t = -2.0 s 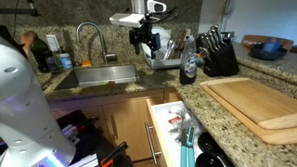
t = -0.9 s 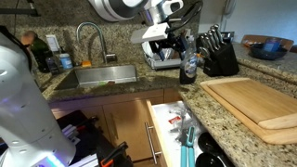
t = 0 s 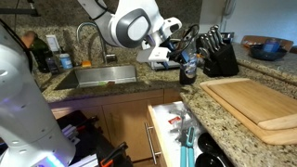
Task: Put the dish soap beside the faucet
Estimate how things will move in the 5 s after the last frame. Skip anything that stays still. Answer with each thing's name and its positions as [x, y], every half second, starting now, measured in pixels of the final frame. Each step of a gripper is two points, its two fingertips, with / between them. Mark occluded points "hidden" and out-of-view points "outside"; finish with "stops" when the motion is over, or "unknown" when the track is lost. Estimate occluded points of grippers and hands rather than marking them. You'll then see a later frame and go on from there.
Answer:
gripper: [185, 67]/[168, 67] [188, 62]/[172, 63] [182, 56]/[167, 57] [187, 40]/[172, 43] [189, 37]/[173, 40] [190, 41]/[175, 41] [190, 40]/[175, 41] [189, 40]/[174, 40] [189, 48]/[176, 45] [190, 49]/[177, 47] [194, 50]/[181, 48]

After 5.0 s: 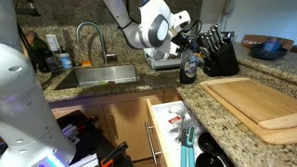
clear dish soap bottle with blue liquid: [188, 62] [189, 62] [190, 63] [191, 63] [192, 64] [195, 65] [197, 66] [174, 60] [165, 62] [157, 54] [156, 45]
gripper: [194, 50]/[181, 48] [196, 53]/[183, 51] [193, 57]/[180, 54] [201, 53]/[188, 51] [197, 55]/[186, 52] [196, 61]/[190, 58] [200, 61]/[195, 59] [177, 57]/[172, 54] [170, 56]/[165, 54] [164, 47]/[158, 46] [161, 33]/[155, 33]

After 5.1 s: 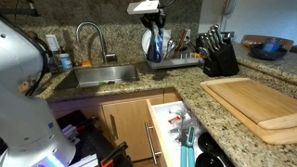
clear dish soap bottle with blue liquid: [156, 44] [144, 61] [135, 65] [129, 59] [129, 53] [128, 56] [127, 54] [124, 52] [123, 55] [123, 56] [124, 51]
gripper: [161, 33]/[155, 33] [152, 48]/[146, 47] [140, 58]/[134, 56] [132, 51]/[126, 51] [130, 43]/[125, 43] [129, 47]/[124, 47] [127, 46]/[122, 47] [124, 44]/[119, 45] [123, 47]/[119, 48] [124, 50]/[119, 51] [123, 43]/[119, 44]

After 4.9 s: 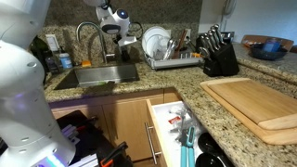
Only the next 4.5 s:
gripper: [124, 43]/[119, 45] [122, 41]/[118, 42] [122, 45]/[118, 46] [123, 47]/[119, 47] [122, 46]/[118, 47] [122, 46]/[117, 47] [124, 46]/[116, 47] [128, 48]/[119, 48] [132, 51]/[122, 51] [133, 54]/[124, 53]

